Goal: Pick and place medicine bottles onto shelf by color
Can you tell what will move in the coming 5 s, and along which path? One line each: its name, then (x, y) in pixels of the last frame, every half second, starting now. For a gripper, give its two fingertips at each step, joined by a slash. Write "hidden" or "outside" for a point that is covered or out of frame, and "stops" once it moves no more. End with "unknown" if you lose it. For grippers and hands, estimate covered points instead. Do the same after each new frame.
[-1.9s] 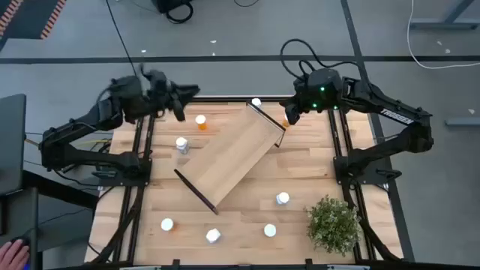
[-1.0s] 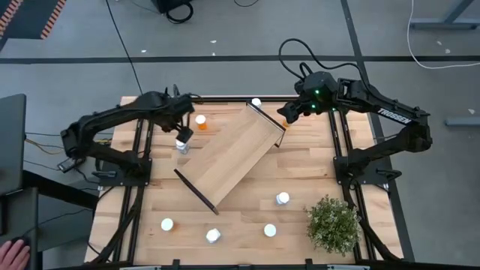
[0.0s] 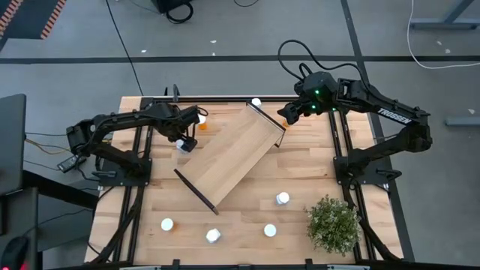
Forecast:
white medicine bottle: (182, 146) (182, 146) (182, 145) (181, 145) (181, 143) (185, 135) (193, 144) (195, 153) (193, 159) (192, 165) (193, 164)
robot's left gripper: (173, 136)/(187, 146) (175, 135)/(189, 144) (175, 137)/(188, 146) (177, 138)/(185, 145) (175, 138)/(183, 144) (182, 127)/(189, 133) (187, 132)/(193, 139) (192, 151)/(196, 159) (190, 156)/(194, 166) (189, 154)/(196, 169) (196, 140)/(204, 158)
robot's right gripper: (277, 112)/(289, 106) (277, 112)/(289, 106) (277, 112)/(289, 106) (277, 112)/(289, 106) (278, 112)/(289, 106) (278, 112)/(289, 106) (278, 112)/(289, 106) (278, 113)/(289, 106) (282, 117)/(294, 110) (281, 122)/(292, 114) (288, 163)/(293, 148)

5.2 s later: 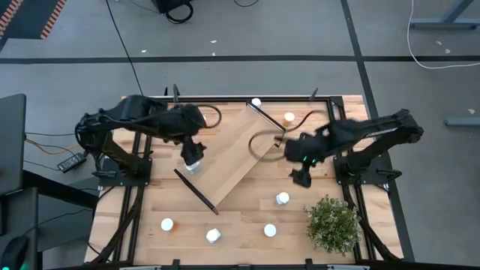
white medicine bottle: (282, 199) (282, 199) (282, 199) (282, 199) (281, 194) (278, 183) (275, 170) (274, 154) (272, 138) (271, 128) (271, 128)
robot's left gripper: (198, 127)/(206, 146) (201, 114)/(209, 134) (201, 116)/(210, 135) (201, 116)/(210, 135) (201, 116)/(210, 134) (200, 116)/(210, 135) (200, 116)/(210, 135) (200, 116)/(210, 135) (202, 117)/(212, 135) (204, 120)/(213, 139) (199, 126)/(206, 146)
robot's right gripper: (290, 177)/(293, 160) (287, 203)/(287, 186) (283, 204)/(283, 188) (284, 205)/(283, 188) (282, 203)/(282, 189) (281, 201)/(281, 192) (272, 166)/(275, 157) (271, 134)/(276, 126) (269, 127)/(274, 120) (268, 131)/(273, 123) (265, 126)/(273, 115)

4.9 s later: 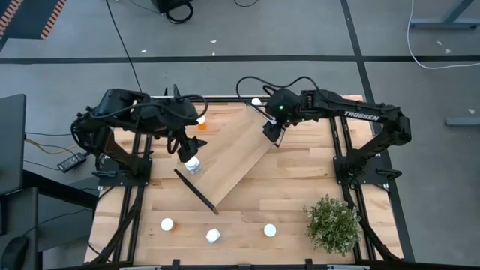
robot's left gripper: (199, 124)/(207, 143) (198, 141)/(205, 162) (191, 167)/(205, 179) (183, 184)/(197, 198) (176, 195)/(187, 213) (173, 200)/(183, 219) (173, 200)/(183, 219) (173, 200)/(183, 219) (173, 200)/(183, 219) (173, 199)/(182, 219) (173, 190)/(182, 208)
robot's right gripper: (264, 127)/(272, 116) (266, 147)/(273, 134) (268, 195)/(267, 177) (269, 239)/(266, 220) (267, 243)/(268, 225) (266, 238)/(269, 219) (269, 238)/(272, 220) (269, 237)/(272, 224) (263, 240)/(266, 227) (241, 220)/(245, 208) (229, 197)/(232, 185)

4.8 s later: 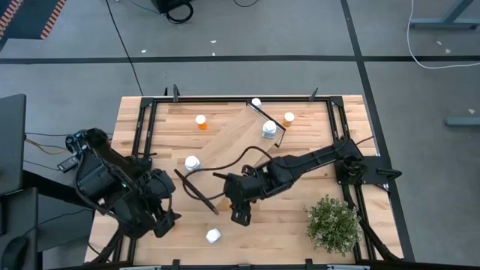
robot's left gripper: (172, 196)/(181, 215) (175, 186)/(184, 205) (175, 186)/(184, 205) (175, 185)/(184, 204) (176, 185)/(184, 204) (175, 186)/(184, 205) (175, 186)/(184, 205) (175, 187)/(182, 207) (174, 197)/(179, 221) (191, 215)/(198, 237) (203, 233)/(213, 246)
robot's right gripper: (231, 206)/(234, 193) (238, 174)/(242, 163) (253, 151)/(257, 141) (252, 145)/(257, 136) (247, 150)/(253, 141) (250, 155)/(256, 146) (248, 157)/(257, 144) (246, 158)/(256, 144) (255, 178)/(263, 161) (262, 190)/(271, 172) (283, 207)/(285, 185)

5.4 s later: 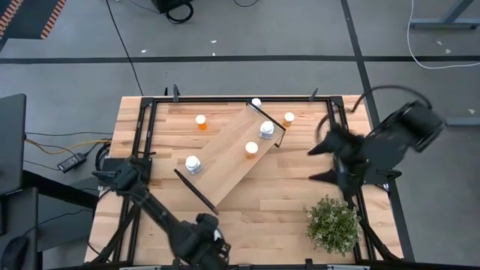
white medicine bottle: (214, 235) hidden hidden hidden hidden hidden hidden hidden hidden hidden (236, 170)
robot's left gripper: (203, 234)/(217, 242) (208, 224)/(222, 234) (206, 230)/(219, 241) (208, 231)/(219, 242) (210, 232)/(219, 241) (209, 235)/(217, 243) (211, 240)/(219, 248) (205, 232)/(213, 240) (208, 228)/(215, 237) (209, 213)/(216, 221) (225, 175)/(230, 184)
robot's right gripper: (309, 178)/(309, 155) (318, 163)/(317, 141) stops

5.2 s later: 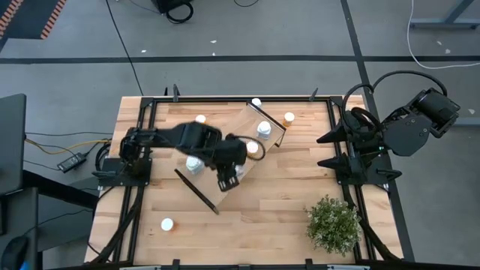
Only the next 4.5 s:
white medicine bottle: (236, 170) (235, 135) (231, 113) (238, 117) (241, 119) stops
robot's left gripper: (228, 161)/(232, 171) (229, 127)/(231, 138) (225, 109)/(227, 118) (234, 109)/(235, 119) (236, 113)/(238, 123) (238, 114)/(239, 124) (240, 111)/(242, 123) (231, 105)/(235, 121) (220, 117)/(228, 131) (210, 162)/(217, 174)
robot's right gripper: (318, 163)/(317, 142) (312, 147)/(317, 130) (300, 119)/(311, 109) (295, 124)/(306, 113) (295, 127)/(305, 116) (295, 127)/(305, 116) (295, 128)/(305, 117) (295, 128)/(305, 118) (289, 139)/(298, 122) (288, 149)/(292, 129)

